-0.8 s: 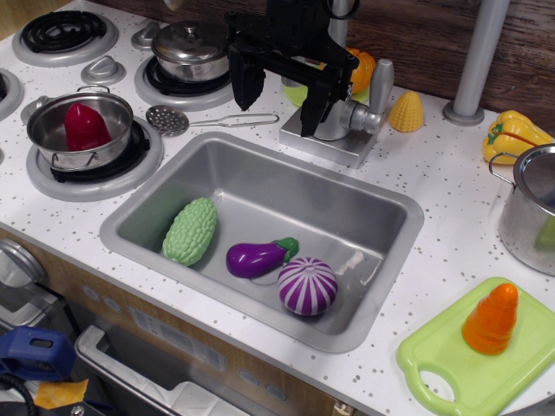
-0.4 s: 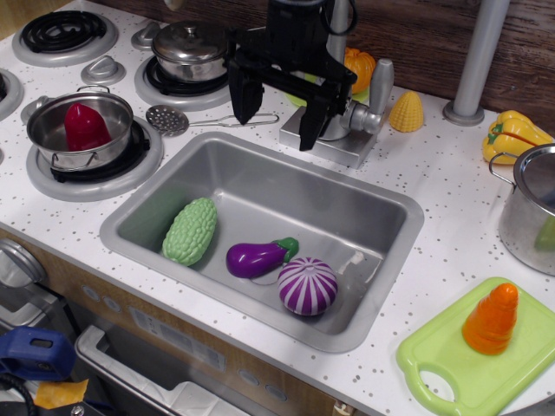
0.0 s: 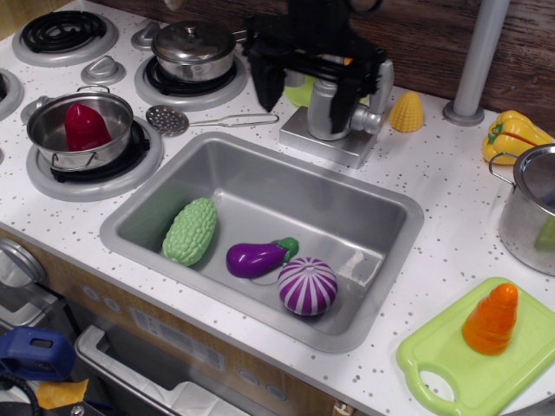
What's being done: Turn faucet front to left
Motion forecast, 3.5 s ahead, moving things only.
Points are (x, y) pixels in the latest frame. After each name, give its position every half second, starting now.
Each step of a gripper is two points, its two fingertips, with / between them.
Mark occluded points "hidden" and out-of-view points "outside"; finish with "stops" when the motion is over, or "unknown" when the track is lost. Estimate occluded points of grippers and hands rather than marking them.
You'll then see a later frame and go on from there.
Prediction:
grey faucet spout: (315, 33) (315, 33) (315, 33) (298, 25) (303, 22) stops
black gripper: (268, 112)/(337, 133) (301, 102)/(369, 126) (319, 71)/(381, 99) (272, 66)/(326, 95) (250, 64)/(297, 96) (243, 58)/(285, 91) (245, 49)/(284, 81) (246, 42)/(283, 74)

